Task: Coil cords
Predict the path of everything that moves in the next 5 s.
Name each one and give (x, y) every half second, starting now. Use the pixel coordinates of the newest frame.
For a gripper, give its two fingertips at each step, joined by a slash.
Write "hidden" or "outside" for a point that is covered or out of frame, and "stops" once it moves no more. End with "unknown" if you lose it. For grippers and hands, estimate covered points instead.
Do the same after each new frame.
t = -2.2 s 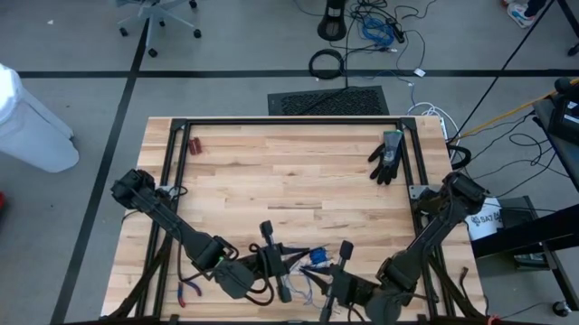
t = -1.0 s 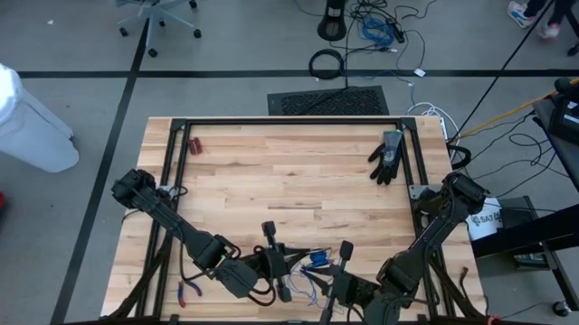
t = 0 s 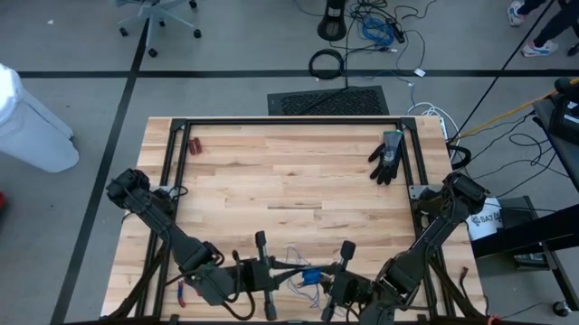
spool of blue wire: (311, 276) (306, 270) (304, 274) (304, 265) (306, 262) (303, 259) (301, 255) (301, 250) stops
thin blue wire strand: (303, 284) (304, 284) (305, 287) (304, 284) (303, 283) (302, 283) (301, 283) (302, 283) (299, 276) stops
robot's left gripper: (305, 266)/(305, 267) (298, 262)/(298, 262) (296, 263)/(296, 263) (296, 257)/(296, 257) (297, 253)/(298, 253) (295, 254)/(296, 254) (293, 248)/(293, 249) (292, 240)/(293, 241) (295, 235)/(295, 236) (299, 236)/(299, 237) (296, 240)/(297, 241)
robot's right gripper: (304, 267)/(304, 267) (306, 268)/(306, 268) (306, 282)/(306, 282) (315, 283)/(315, 276) (316, 285)/(317, 278) (313, 291)/(313, 284) (315, 291)/(315, 284) (317, 306)/(317, 299) (312, 295)/(312, 288) (305, 281)/(307, 275) (313, 279)/(313, 279)

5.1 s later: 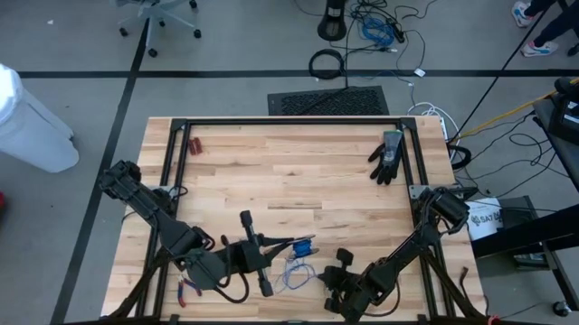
spool of blue wire: (302, 247) (299, 249) (299, 247) (299, 242) (297, 248) (296, 252) (296, 255) (296, 259) stops
thin blue wire strand: (296, 275) (297, 278) (295, 279) (295, 274) (294, 279) (294, 281) (295, 281) (295, 284) stops
robot's left gripper: (294, 239)/(294, 240) (291, 239)/(292, 239) (291, 239)/(291, 240) (290, 234)/(291, 235) (289, 236)/(290, 237) (287, 243)/(288, 243) (288, 246)/(288, 247) stops
robot's right gripper: (319, 277)/(319, 277) (325, 298)/(325, 297) (299, 297)/(299, 295) (287, 286)/(287, 283) (302, 269)/(302, 268) (306, 284)/(307, 281) (303, 283)/(305, 277) (303, 293)/(304, 285) (303, 296)/(303, 287) stops

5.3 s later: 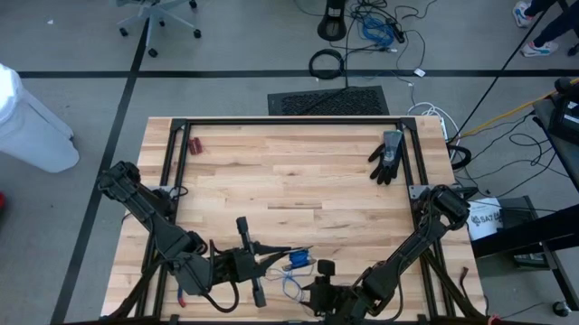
spool of blue wire: (299, 258) (297, 255) (296, 253) (294, 256) (287, 256) (268, 244) (248, 224) (242, 210) (242, 202) (264, 215) (307, 249)
thin blue wire strand: (293, 285) (293, 285) (292, 285) (291, 284) (298, 279) (305, 271) (306, 269) (306, 270) (301, 269) (304, 272) (305, 277)
robot's left gripper: (291, 249)/(291, 250) (287, 247)/(287, 247) (287, 246)/(287, 246) (287, 246)/(287, 247) (284, 249)/(284, 250) (255, 238)/(255, 239) (243, 221)/(243, 221) (233, 201)/(233, 202) (231, 192)/(232, 192) (254, 203)/(255, 204) (297, 237)/(297, 238)
robot's right gripper: (300, 300)/(300, 290) (302, 294)/(304, 284) (284, 303)/(286, 292) (283, 294)/(284, 291) (309, 285)/(309, 285) (328, 282)/(328, 282) (343, 299)/(343, 299) (357, 300)/(357, 300) (360, 298)/(360, 298) (368, 287)/(370, 282) (324, 278)/(327, 268)

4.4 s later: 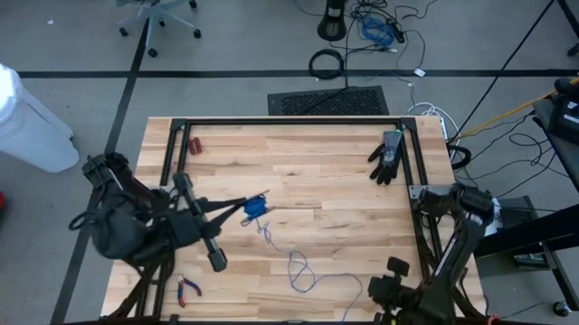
spool of blue wire: (255, 208) (298, 242) (316, 271) (324, 261) (331, 245) (332, 236) (327, 235) (327, 235) (325, 236) (309, 252) (307, 258)
thin blue wire strand: (304, 271) (305, 276) (306, 281) (307, 281) (309, 280) (310, 280) (309, 279) (309, 278) (309, 278) (312, 282) (312, 283)
robot's left gripper: (248, 198)/(248, 198) (287, 232)/(288, 232) (314, 265)/(314, 266) (313, 250)/(313, 250) (330, 240)/(330, 240) (323, 227)/(323, 227) (316, 228)/(316, 229) (316, 227)/(316, 228) (316, 228)/(316, 228) (302, 246)/(302, 247) (289, 257)/(289, 258)
robot's right gripper: (374, 290)/(375, 286) (334, 274)/(337, 264) (305, 283)/(306, 272) (312, 282)/(314, 271) (314, 270)/(316, 260) (303, 268)/(303, 258) (306, 265)/(307, 255) (303, 265)/(304, 255) (302, 258)/(302, 257) (314, 262)/(314, 262) (315, 274)/(315, 274)

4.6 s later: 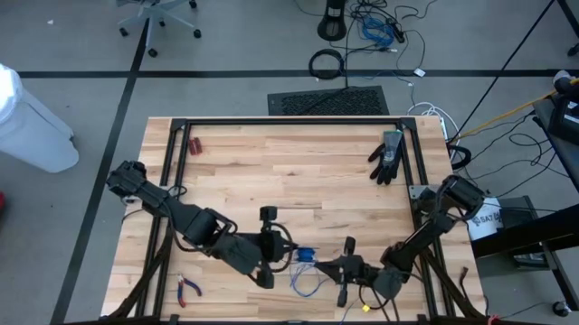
spool of blue wire: (305, 255) (308, 258) (311, 262) (314, 265) (316, 263) (319, 261) (318, 262) (312, 268) stops
robot's left gripper: (297, 246)/(297, 246) (288, 259)/(288, 259) (292, 249)/(292, 249) (304, 255)/(304, 256) (307, 243)/(307, 243) (311, 243)/(311, 244) (312, 258)/(312, 258) (304, 262)/(304, 262) (300, 258)/(300, 259) stops
robot's right gripper: (315, 264)/(315, 264) (314, 277)/(314, 277) (309, 293)/(309, 293) (303, 279)/(303, 279) (300, 274)/(300, 274) (294, 271)/(294, 271) (300, 266)/(300, 266) (317, 294)/(319, 286) (316, 292)/(318, 284) (308, 281)/(310, 273) (295, 277)/(297, 271)

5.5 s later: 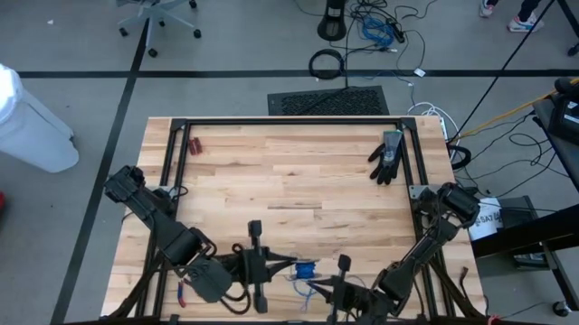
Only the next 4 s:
spool of blue wire: (305, 270) (289, 269) (274, 270) (282, 265) (301, 259) (306, 257) stops
thin blue wire strand: (308, 289) (314, 287) (317, 284) (316, 282) (311, 280) (305, 279) stops
robot's left gripper: (297, 259)/(297, 259) (282, 258)/(282, 258) (263, 260)/(264, 260) (274, 256)/(274, 257) (296, 248)/(296, 249) stops
robot's right gripper: (307, 282)/(307, 281) (323, 275)/(323, 275) (335, 269)/(335, 269) (336, 271)/(338, 268) (333, 276)/(335, 269) (308, 279)/(310, 271) (292, 277)/(294, 269) (288, 276)/(291, 265) (291, 270)/(292, 266)

